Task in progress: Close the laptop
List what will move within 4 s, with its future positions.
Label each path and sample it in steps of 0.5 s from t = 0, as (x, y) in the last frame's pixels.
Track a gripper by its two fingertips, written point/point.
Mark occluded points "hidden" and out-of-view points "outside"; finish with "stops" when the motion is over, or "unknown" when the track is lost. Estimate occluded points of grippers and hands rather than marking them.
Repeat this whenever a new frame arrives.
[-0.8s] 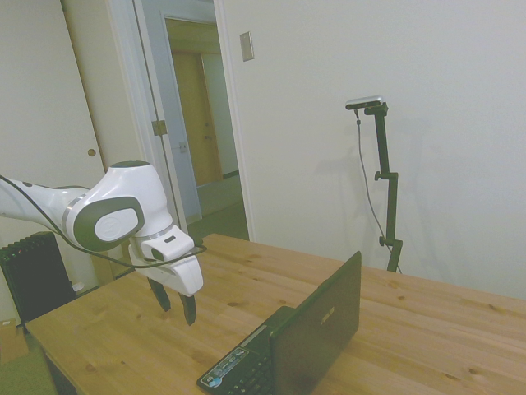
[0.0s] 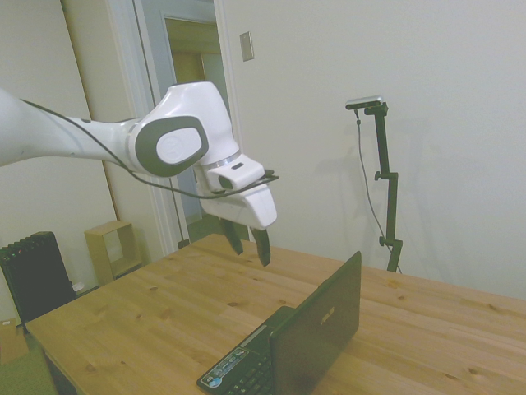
black laptop: (293, 344) (293, 344) (293, 344) (293, 344) (293, 344) (293, 344) (293, 344) (286, 342) (275, 348)
gripper: (264, 263)/(240, 252) (291, 232)/(267, 221) (346, 276)/(313, 253) (406, 372)/(358, 326) (393, 364)/(350, 328) (375, 353)/(341, 326) (343, 330)/(333, 323) (304, 313)/(304, 312) (277, 333)/(277, 333)

